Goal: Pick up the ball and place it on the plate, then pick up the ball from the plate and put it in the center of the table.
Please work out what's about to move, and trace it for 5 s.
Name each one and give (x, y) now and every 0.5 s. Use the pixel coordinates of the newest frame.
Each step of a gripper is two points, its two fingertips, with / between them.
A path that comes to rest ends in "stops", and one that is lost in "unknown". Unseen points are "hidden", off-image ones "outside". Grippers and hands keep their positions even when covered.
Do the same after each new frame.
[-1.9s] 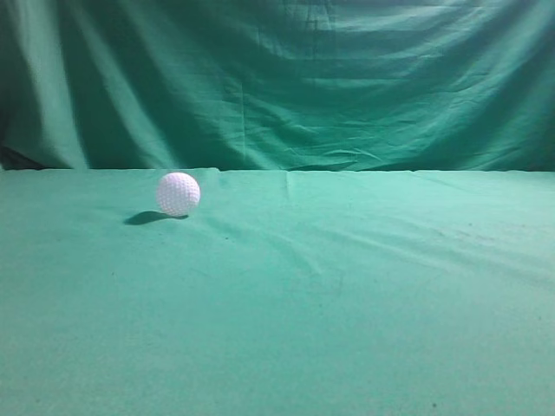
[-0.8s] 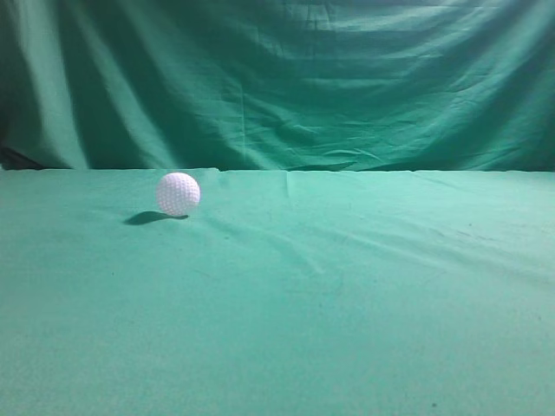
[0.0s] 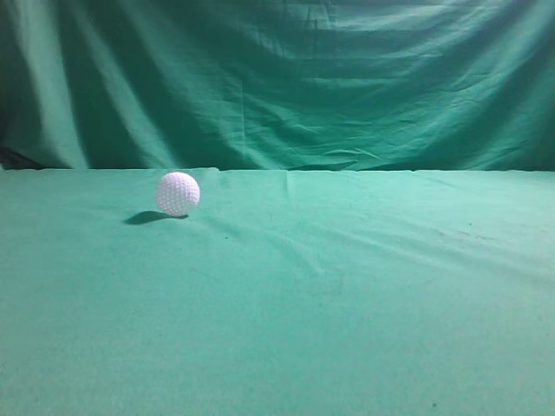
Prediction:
left gripper: outside outside outside outside (161, 169)/(211, 171) (155, 199)/(197, 203) outside outside outside outside outside

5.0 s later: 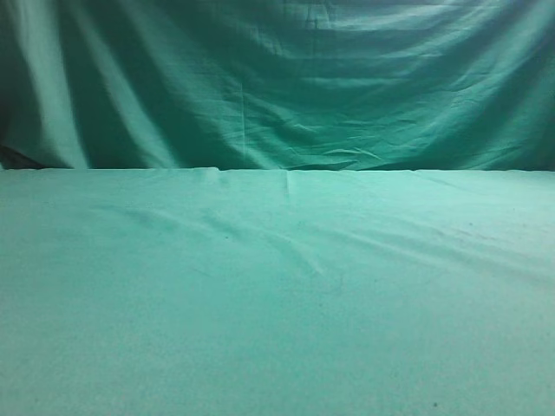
white dimpled ball: hidden hidden hidden (230, 260) (335, 255) (386, 246) (399, 242) (412, 237) (421, 234) (421, 234) (395, 197)
right gripper: outside outside outside outside outside outside outside outside (403, 195)/(492, 180) (372, 265)/(462, 241) (361, 231)/(419, 219)

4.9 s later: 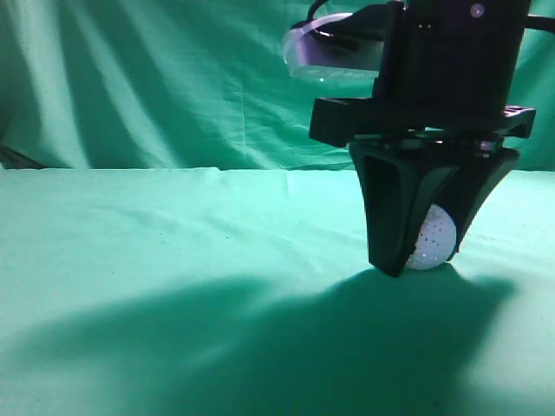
white dimpled ball: (421, 234) (310, 78) (249, 133) (233, 184) (233, 192) stops
right gripper: (387, 271)/(447, 257) (278, 102)/(330, 102) (223, 155)/(268, 151) (199, 205)/(262, 194) outside outside outside outside outside outside outside

